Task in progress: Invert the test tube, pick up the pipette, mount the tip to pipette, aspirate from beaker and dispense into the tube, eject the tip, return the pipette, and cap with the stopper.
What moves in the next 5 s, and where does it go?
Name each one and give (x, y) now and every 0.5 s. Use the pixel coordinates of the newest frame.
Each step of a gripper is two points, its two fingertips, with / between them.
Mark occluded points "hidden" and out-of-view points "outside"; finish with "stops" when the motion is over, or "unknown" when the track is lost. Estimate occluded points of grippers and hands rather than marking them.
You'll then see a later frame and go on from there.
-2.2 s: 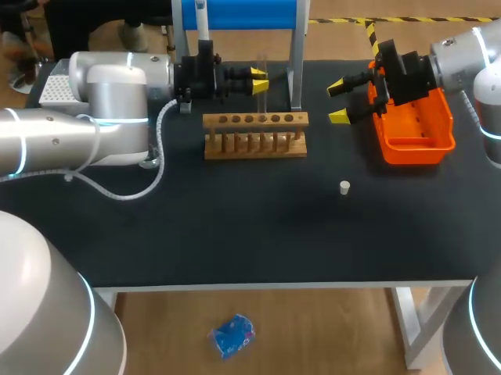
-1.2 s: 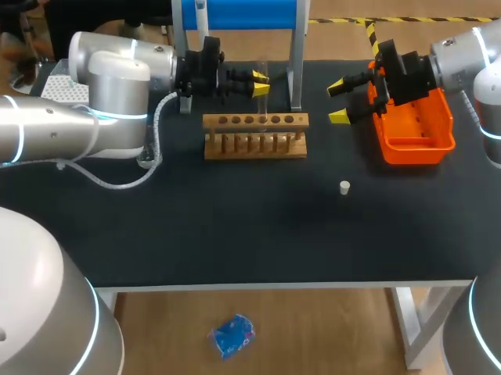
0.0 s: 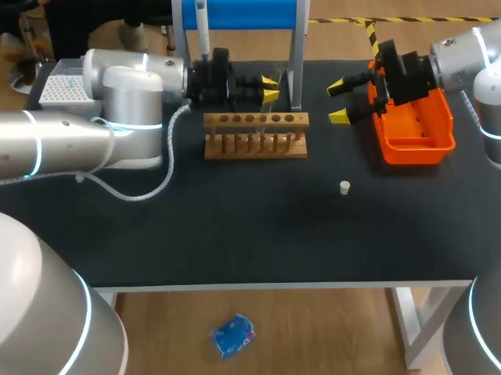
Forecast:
clear glass test tube: (270, 99) (269, 102) (268, 103) (268, 104) (267, 105) stops
robot's left gripper: (278, 86)/(279, 92) (277, 90)/(278, 96) (275, 93)/(277, 99) (275, 94)/(276, 99) (274, 96)/(275, 102) (270, 100)/(271, 106) (270, 100)/(272, 106) (269, 92)/(274, 115) (261, 81)/(267, 109) (244, 77)/(251, 106) (242, 79)/(249, 110)

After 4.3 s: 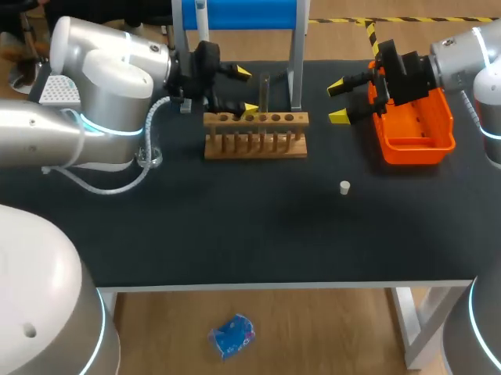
robot's left gripper: (251, 79)/(257, 107) (238, 77)/(246, 107) (228, 77)/(238, 107) (192, 82)/(208, 113) (180, 80)/(200, 111) (134, 88)/(164, 113) (98, 109)/(136, 128) (81, 103)/(122, 118) (50, 91)/(92, 101) (51, 87)/(92, 96) (46, 86)/(88, 95)

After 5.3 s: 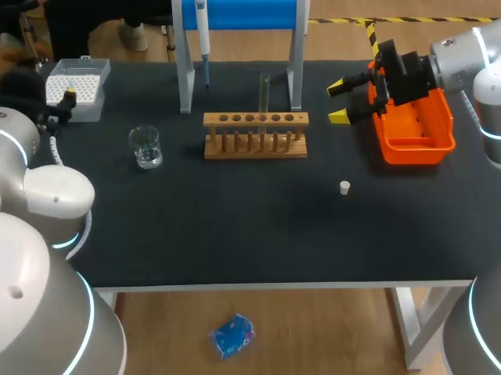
robot's left gripper: (25, 81)/(68, 89) (15, 70)/(56, 76) (22, 68)/(60, 71) (36, 70)/(73, 72) (44, 77)/(79, 79) (50, 81)/(84, 83) (53, 79)/(86, 79) (53, 79)/(86, 78) (53, 79)/(85, 78) (61, 80)/(76, 80) (67, 81)/(72, 81)

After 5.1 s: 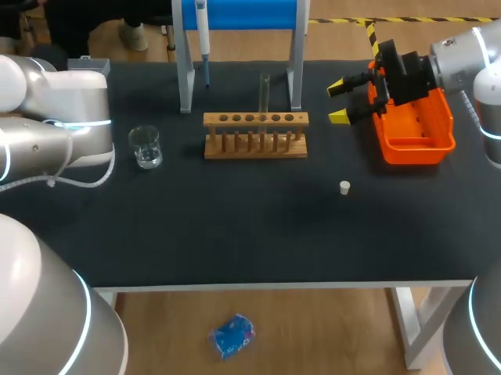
blue pipette tip: hidden hidden hidden hidden hidden hidden hidden hidden hidden (64, 52) (74, 49)
robot's left gripper: (69, 81)/(71, 81) (68, 79)/(71, 79) (67, 78)/(70, 78) (65, 72)/(68, 72) (62, 66)/(65, 67) (58, 47)/(61, 47) (55, 47)/(58, 47) (61, 39)/(63, 40) (56, 40)/(59, 41) (65, 32)/(67, 34) (81, 36)/(83, 38)

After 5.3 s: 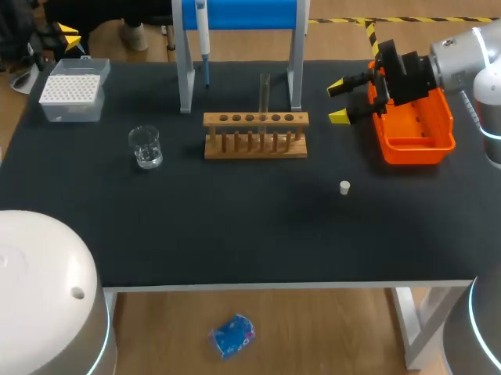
blue pipette tip: (80, 47) (79, 46) (79, 46) (79, 46) (79, 46) (84, 48) (100, 46) (108, 44) (134, 48) (170, 61) (198, 74)
robot's left gripper: (77, 35)/(79, 37) (77, 34)/(78, 37) (77, 34)/(78, 37) (77, 34)/(78, 37) (77, 34)/(78, 37) (77, 34)/(79, 37) (107, 33)/(107, 36) (108, 30)/(109, 32) (137, 35)/(137, 37) (174, 44)/(174, 46) (174, 45)/(174, 47)
robot's right gripper: (327, 118)/(326, 95) (330, 121)/(328, 97) (312, 155)/(305, 126) (304, 165)/(297, 136) (302, 164)/(294, 132) (300, 171)/(293, 140) stops

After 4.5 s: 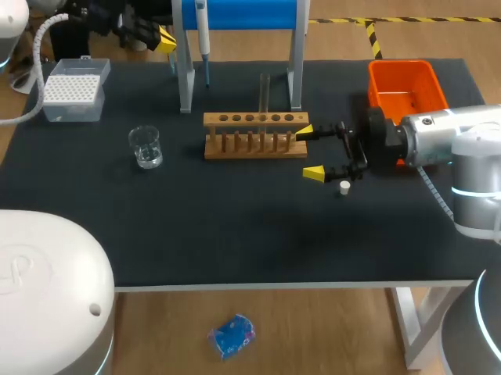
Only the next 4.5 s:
blue pipette tip: (172, 62) (199, 75) (226, 89) (256, 104) (284, 126) (292, 134) (297, 142) (301, 148) stops
robot's left gripper: (174, 44)/(174, 46) (174, 46)/(175, 48) (220, 60)/(220, 62) (259, 90)/(259, 92) (295, 117)/(295, 119) (299, 118)/(299, 120) (305, 127)/(305, 130) (310, 135)/(310, 138) stops
robot's right gripper: (300, 171)/(293, 139) (300, 171)/(293, 139) (300, 171)/(293, 139) (300, 171)/(293, 139) (300, 171)/(293, 139) (300, 171)/(293, 139) (300, 171)/(293, 139) (300, 171)/(293, 139) (296, 166)/(288, 135) (290, 163)/(282, 133)

